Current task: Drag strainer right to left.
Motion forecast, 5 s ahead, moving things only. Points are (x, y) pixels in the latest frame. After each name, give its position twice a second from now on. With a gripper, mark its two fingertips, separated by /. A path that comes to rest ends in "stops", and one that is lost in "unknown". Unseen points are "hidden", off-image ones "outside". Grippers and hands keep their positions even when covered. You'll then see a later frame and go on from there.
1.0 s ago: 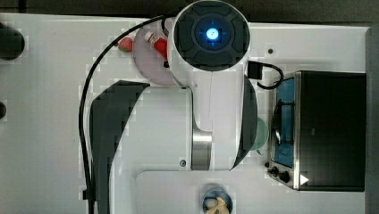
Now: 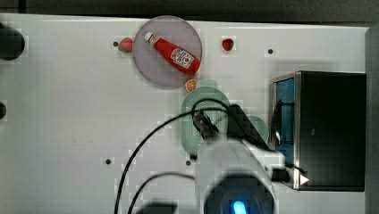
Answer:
green oval strainer: (206, 123) (206, 123) (206, 123) (205, 123) (196, 123) (180, 128) (166, 124) (149, 123) (130, 123) (108, 122) (92, 122)
gripper: (227, 155)/(205, 124) (203, 157)/(192, 131) (193, 136)/(189, 112) (190, 140)/(187, 116) (177, 137)/(176, 113) (164, 144)/(162, 121) (151, 137)/(151, 113) (131, 138)/(132, 115) (111, 135)/(112, 112) (92, 132)/(93, 109) (79, 137)/(81, 113)

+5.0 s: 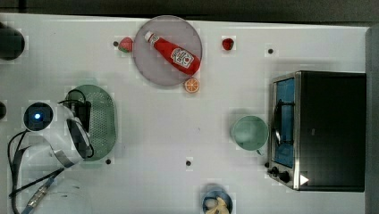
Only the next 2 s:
green oval strainer: (92, 122) (84, 122) (79, 122) stops
gripper: (78, 137)/(81, 113) (68, 136)/(70, 112) (64, 135)/(66, 111) (78, 140)/(76, 115) (108, 104)/(93, 71)

